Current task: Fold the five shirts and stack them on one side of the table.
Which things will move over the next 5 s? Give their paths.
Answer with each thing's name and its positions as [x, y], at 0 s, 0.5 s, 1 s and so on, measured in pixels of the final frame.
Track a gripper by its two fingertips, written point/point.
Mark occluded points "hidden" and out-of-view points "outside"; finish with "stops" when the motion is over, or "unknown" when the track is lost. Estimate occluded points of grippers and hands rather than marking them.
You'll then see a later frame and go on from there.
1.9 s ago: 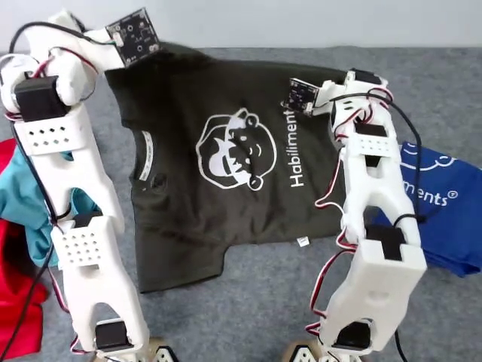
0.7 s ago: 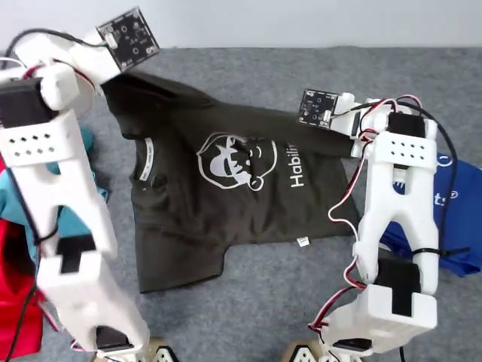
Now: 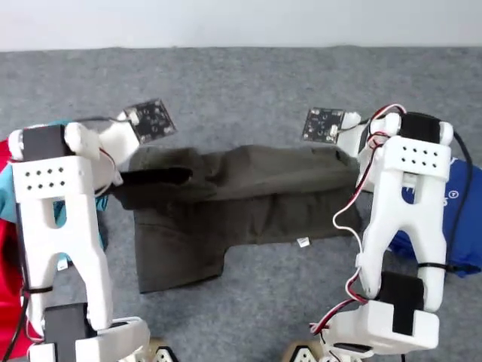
dark olive T-shirt: [233, 206] [233, 205] [233, 200] [240, 186] [239, 188] [232, 202] stops
left gripper: [118, 186]/[121, 182] [117, 173]/[120, 169] [120, 164]/[124, 160] [125, 160]/[128, 156] [121, 172]/[125, 167] [116, 196]/[119, 192] [126, 240]/[129, 236] [137, 270]/[142, 262] [135, 268]/[145, 247] [133, 259]/[145, 237] [132, 250]/[145, 227]
right gripper: [359, 179]/[361, 176] [359, 173]/[361, 169] [352, 153]/[355, 149] [343, 112]/[346, 109] [336, 126]/[339, 122] [333, 178]/[336, 174] [337, 199]/[340, 196] [341, 207]/[345, 202] [353, 210]/[361, 198] [349, 209]/[360, 198] [346, 209]/[359, 198]

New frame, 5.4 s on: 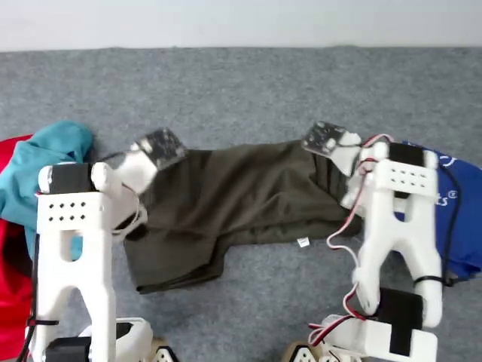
left gripper: [130, 242]/[145, 219] [138, 209]/[154, 195] [145, 183]/[162, 175] [149, 181]/[167, 172] [152, 183]/[170, 174] [157, 179]/[167, 174] [159, 176]/[163, 173] [159, 176]/[163, 173] [159, 176]/[163, 173] [157, 174]/[163, 171] [153, 169]/[162, 165]
right gripper: [343, 209]/[358, 198] [328, 189]/[343, 182] [316, 170]/[332, 167] [312, 159]/[328, 157] [305, 152]/[323, 151] [313, 152]/[325, 151] [319, 155]/[324, 155] [328, 156]/[333, 156] [337, 157]/[342, 158] [342, 167]/[347, 167] [339, 190]/[347, 189]

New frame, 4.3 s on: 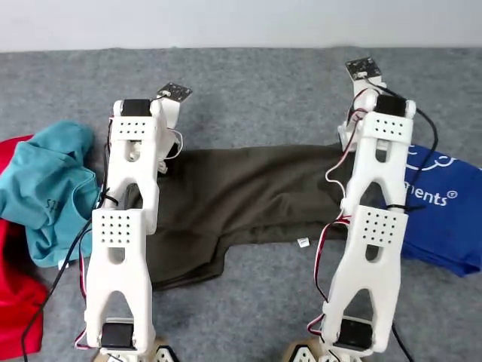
left gripper: [159, 176]/[163, 173] [154, 171]/[162, 167] [150, 166]/[161, 161] [146, 165]/[160, 158] [144, 177]/[159, 170] [127, 183]/[142, 175] [48, 191]/[63, 181] [0, 215]/[11, 206] [0, 215]/[11, 206] outside outside
right gripper: [343, 158]/[347, 158] [340, 181]/[347, 180] [338, 203]/[347, 202] [334, 221]/[345, 219] [324, 218]/[336, 216] [337, 232]/[348, 230] [312, 237]/[323, 233] [226, 279]/[232, 267] [190, 289]/[195, 274] [181, 287]/[183, 278] [181, 273]/[183, 269]

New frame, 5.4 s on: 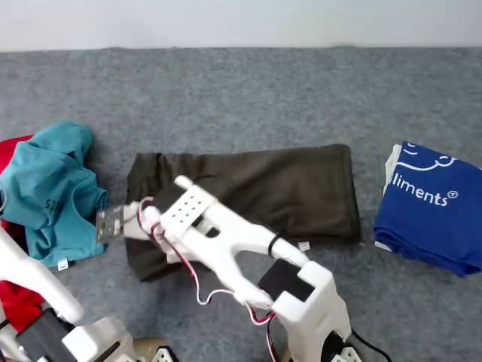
dark olive T-shirt: [236, 204] [241, 195] [242, 195] [242, 195] [242, 195] [242, 195] [242, 195] [242, 195] [242, 195] [242, 195] [234, 195]
right gripper: [181, 259]/[183, 254] [194, 216]/[196, 212] [190, 188]/[198, 179] [179, 216]/[185, 209] [185, 185]/[191, 177] [194, 216]/[200, 209] [225, 174]/[235, 169] [304, 183]/[318, 180] [325, 192]/[336, 190] [332, 201]/[337, 201] [307, 187]/[312, 185]

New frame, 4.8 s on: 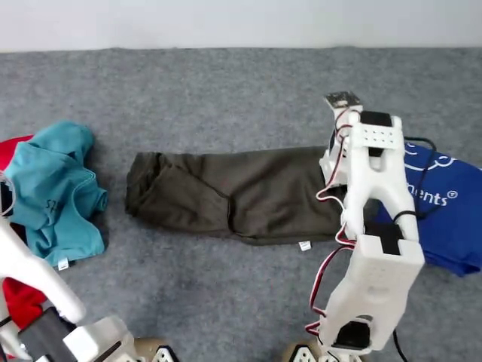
dark olive T-shirt: [242, 195] [221, 195] [194, 192] [184, 189] [183, 189] [181, 189] [179, 190] [177, 191] [175, 194] stops
left gripper: [0, 225]/[9, 216] [0, 225]/[9, 216] [20, 215]/[35, 204] outside [0, 228]/[10, 219] outside outside outside outside outside outside
right gripper: [332, 190]/[337, 189] [270, 182]/[275, 179] [194, 183]/[199, 179] [153, 184]/[157, 180] [147, 195]/[152, 188] [143, 215]/[147, 208] [144, 223]/[148, 217] [163, 204]/[168, 198] [155, 213]/[160, 207] [178, 192]/[183, 186] [148, 219]/[152, 213]

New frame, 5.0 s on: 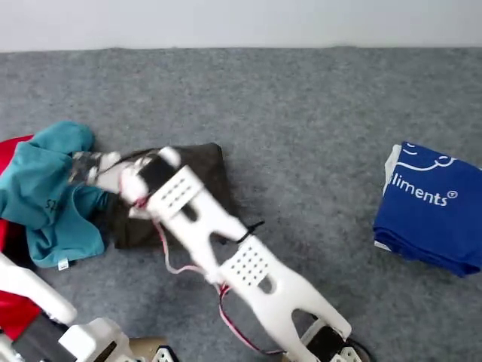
right gripper: [148, 219]/[152, 213] [136, 207]/[140, 201] [199, 170]/[203, 164] [199, 168]/[203, 162] [174, 194]/[178, 188] [137, 221]/[142, 215] [143, 222]/[147, 216] [142, 205]/[147, 199] [165, 200]/[175, 190] [195, 199]/[212, 186] [196, 205]/[207, 196]

